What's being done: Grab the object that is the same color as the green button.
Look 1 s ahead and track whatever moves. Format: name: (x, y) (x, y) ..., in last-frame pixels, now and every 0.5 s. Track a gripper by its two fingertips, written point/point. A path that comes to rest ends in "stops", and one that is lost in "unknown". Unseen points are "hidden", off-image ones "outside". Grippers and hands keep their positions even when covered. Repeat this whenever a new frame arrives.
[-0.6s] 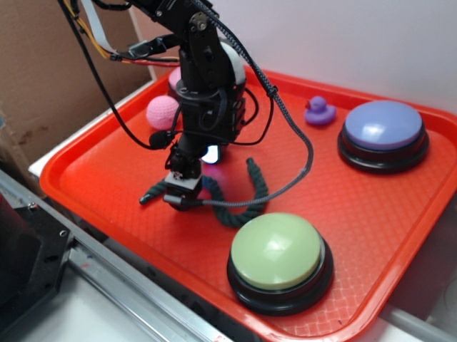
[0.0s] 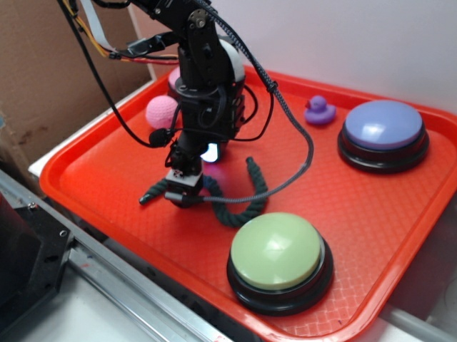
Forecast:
dark green rope: (216, 194) (215, 190) (207, 188)
black robot gripper: (187, 203)/(212, 161) (187, 193)/(203, 167) (170, 182)/(180, 166)

